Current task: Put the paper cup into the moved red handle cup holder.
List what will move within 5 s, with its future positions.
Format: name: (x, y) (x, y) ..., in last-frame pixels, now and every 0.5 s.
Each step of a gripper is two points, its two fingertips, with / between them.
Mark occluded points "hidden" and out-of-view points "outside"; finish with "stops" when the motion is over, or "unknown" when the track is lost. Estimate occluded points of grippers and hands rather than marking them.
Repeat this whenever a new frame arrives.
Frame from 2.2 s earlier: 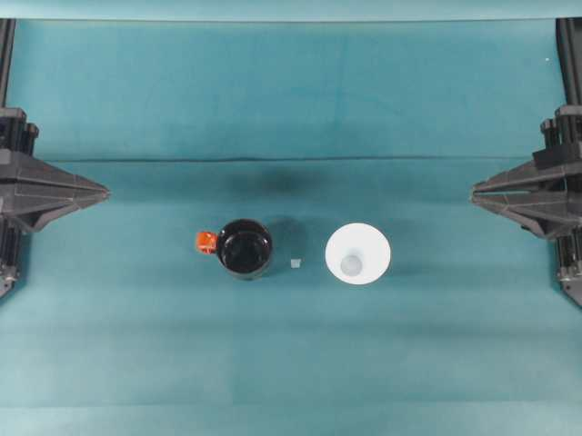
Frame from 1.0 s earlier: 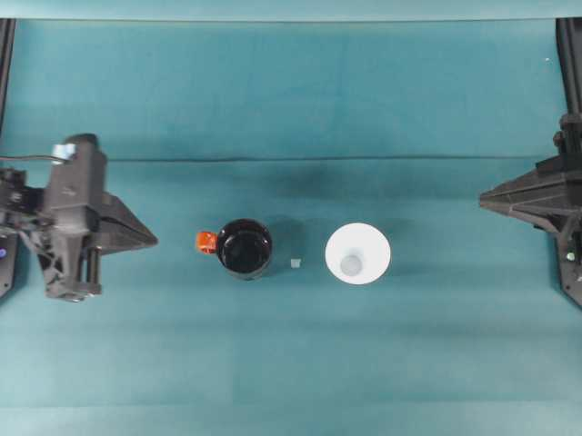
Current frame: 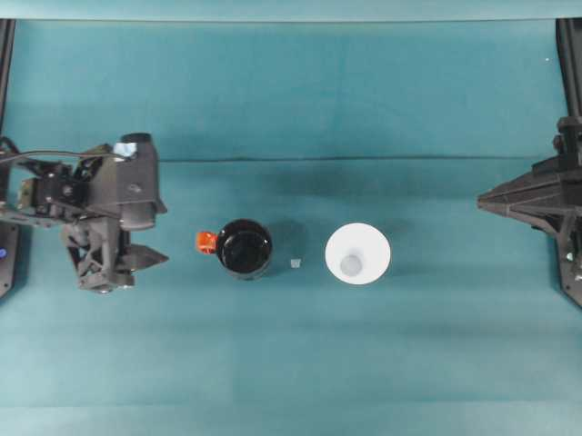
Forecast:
black cup holder with red handle: (240, 248) (240, 248) (240, 248) (240, 248) (240, 248) (241, 249) (246, 241) (271, 245) (293, 252) (286, 247) (288, 244)
left gripper: (167, 211)/(169, 258) (189, 214)/(190, 259) (205, 221)/(206, 261) (208, 228)/(207, 265) (211, 231)/(209, 264) (215, 232)/(214, 259) (219, 232)/(218, 245) (241, 236)/(240, 249) (263, 243)/(262, 256) (257, 239)/(256, 251) (259, 236)/(257, 249)

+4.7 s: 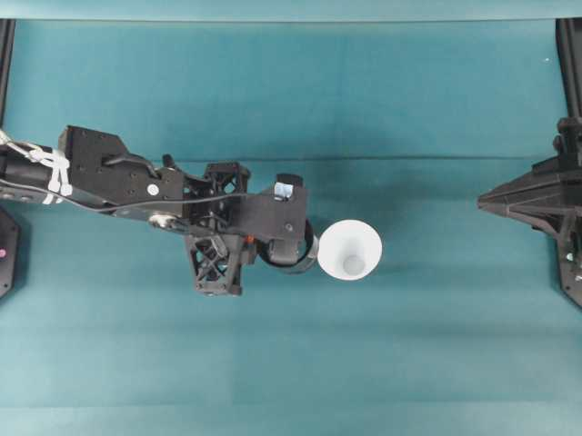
white paper cup: (349, 250) (356, 250) (360, 254) stops
left gripper: (256, 236)/(254, 249) (260, 236)/(258, 249) (257, 236)/(255, 249) (253, 239)/(251, 252) (252, 242)/(251, 255) (256, 242)/(254, 258) (260, 234)/(258, 270) (237, 217)/(236, 258) (200, 205)/(196, 252) (187, 207)/(183, 255) (184, 209)/(181, 256)
right gripper: (477, 198)/(477, 205) (477, 198)/(477, 205) (477, 198)/(477, 205) (477, 198)/(477, 205) (477, 199)/(477, 206) (476, 201)/(476, 208) (476, 201)/(476, 208) (476, 204)/(476, 211) (470, 201)/(470, 207) (444, 193)/(435, 235) (402, 192)/(391, 237)

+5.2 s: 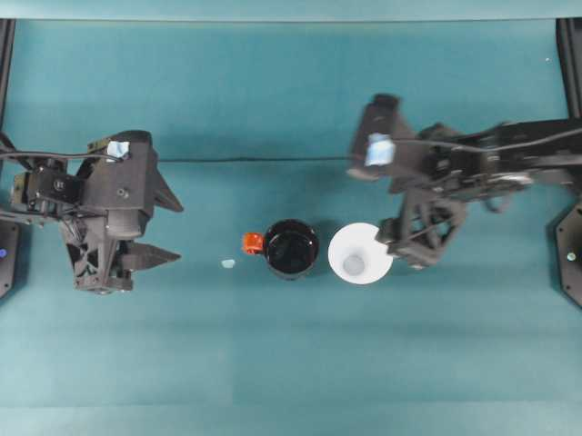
white paper cup: (360, 253) (360, 253) (360, 253) (361, 252) (360, 252) (341, 218) (294, 225) (286, 245) stops
right gripper: (387, 192)/(376, 236) (365, 208)/(355, 249) (359, 215)/(350, 253) (363, 225)/(360, 236) (361, 223)/(358, 233) (346, 189)/(343, 199) (296, 197)/(293, 207) (281, 219)/(279, 229) (283, 221)/(281, 231) (283, 219)/(279, 236) (278, 207)/(268, 248)

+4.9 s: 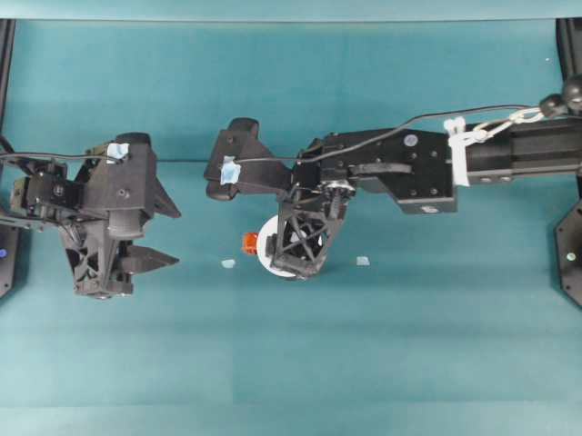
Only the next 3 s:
right gripper: (277, 209)/(268, 249) (279, 201)/(269, 242) (306, 169)/(292, 221) (333, 150)/(317, 208) (348, 150)/(334, 208) (361, 153)/(347, 211) (364, 157)/(352, 214)

